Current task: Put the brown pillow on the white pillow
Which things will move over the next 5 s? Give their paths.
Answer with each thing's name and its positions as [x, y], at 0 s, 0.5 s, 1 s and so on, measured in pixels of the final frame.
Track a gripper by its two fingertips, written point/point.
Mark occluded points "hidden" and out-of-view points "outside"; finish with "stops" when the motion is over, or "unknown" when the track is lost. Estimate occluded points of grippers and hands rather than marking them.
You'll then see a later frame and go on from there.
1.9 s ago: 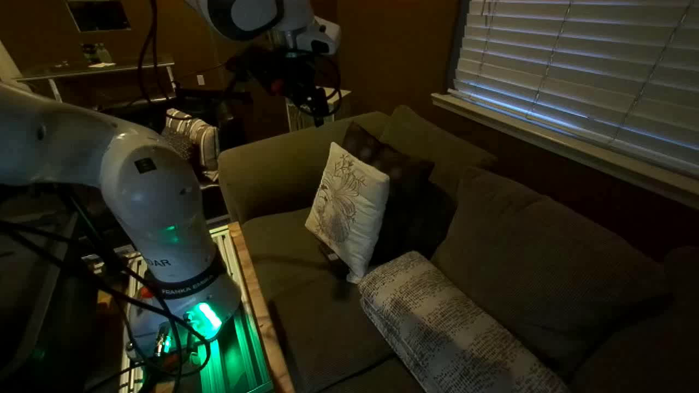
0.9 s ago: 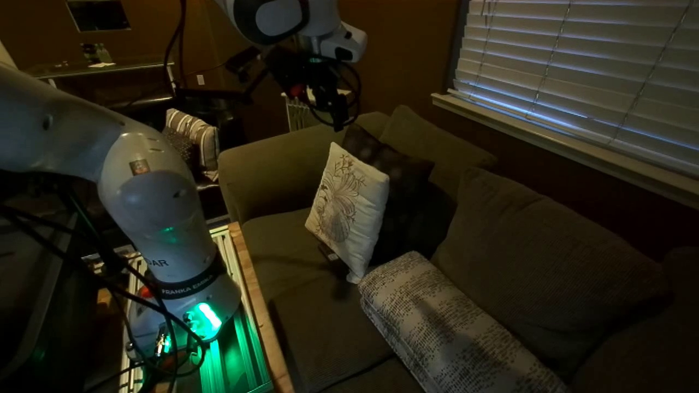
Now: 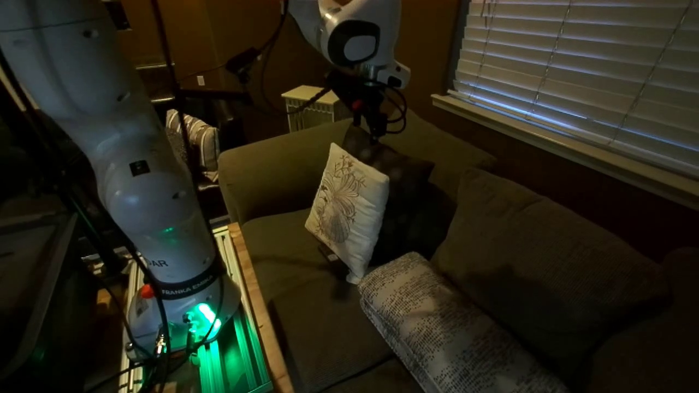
gripper: [373, 143]/[358, 127] [376, 148]/[360, 132] [376, 148]/[360, 133] [383, 153]/[368, 138] [394, 159]/[383, 145] [405, 163]/[393, 151] [414, 164]/[401, 152] [416, 166]/[406, 154] [411, 167]/[404, 155] [406, 170]/[402, 160] [408, 170]/[406, 165]

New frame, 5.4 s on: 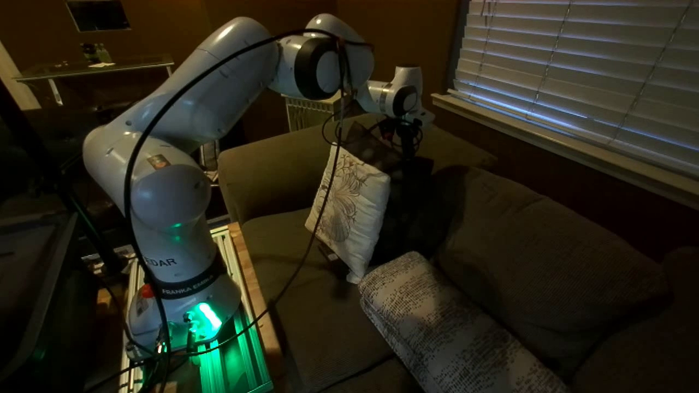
dark brown patterned pillow: [383, 198] [387, 195] [388, 193] [393, 190] [397, 186] [401, 182] [407, 181] [419, 188] [409, 197] [412, 206] [415, 211]
white seashell pillow: [349, 210] [350, 210] [348, 210] [348, 210] [347, 210] [347, 210] [347, 210] [349, 211] [363, 216] stops
gripper: [408, 164]/[408, 164] [412, 158]/[412, 158] [409, 151]/[409, 151] [419, 141]/[418, 140] [412, 132]/[412, 132] [415, 111]/[415, 111] [412, 111]/[412, 111] [417, 113]/[417, 113] [418, 127]/[418, 127] [416, 134]/[416, 134] [417, 137]/[417, 136]

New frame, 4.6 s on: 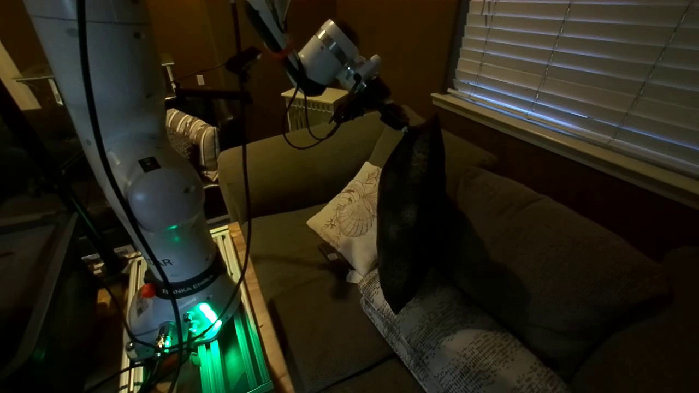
dark brown patterned pillow: [413, 207] [416, 212] [422, 212] [431, 210] [436, 214] [444, 218] [452, 221] [462, 226] [473, 237] [489, 245] [506, 241]
gripper: [415, 136]/[416, 136] [417, 137]/[417, 136] [429, 138]/[429, 137] [444, 126]/[443, 126] [443, 138]/[443, 137] [447, 147]/[447, 146] [473, 149]/[473, 148] [492, 147]/[491, 146] [510, 168]/[510, 167] [533, 173]/[534, 171] [552, 164]/[552, 163]

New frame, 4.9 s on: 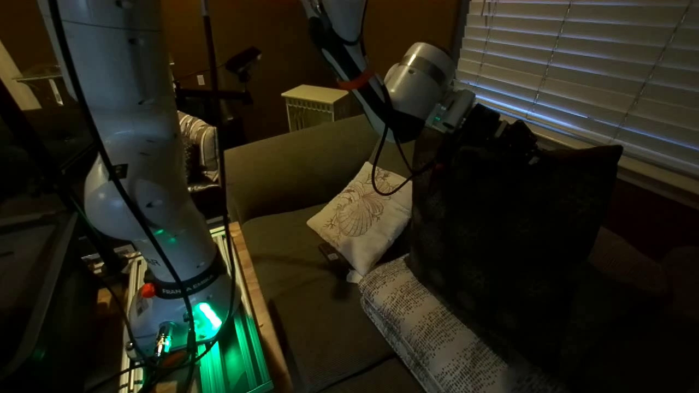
dark brown patterned pillow: [505, 239] [513, 257] [521, 272] [528, 273] [530, 272] [527, 263] [525, 254] [536, 264] [554, 278] [564, 286] [566, 287]
gripper: [551, 163]/[551, 161] [561, 187]/[562, 185] [573, 192]/[574, 190] [582, 188]/[585, 180] [576, 195]/[586, 172] [568, 186]/[576, 158] [570, 172]/[576, 143] [583, 184]/[602, 148] [582, 198]/[610, 161] [571, 189]/[601, 153] [543, 199]/[570, 166]

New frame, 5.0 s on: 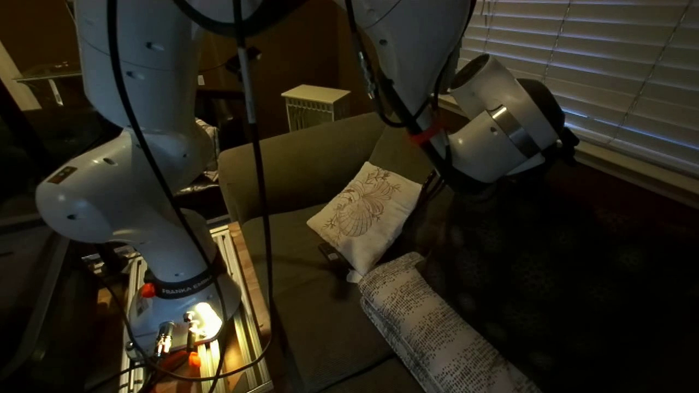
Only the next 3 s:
gripper: [543, 199]/[570, 166] [542, 165]/[561, 129] [477, 163]/[485, 133] [455, 155]/[454, 131] [452, 153]/[445, 134] [456, 142]/[444, 131] [461, 124]/[448, 120]

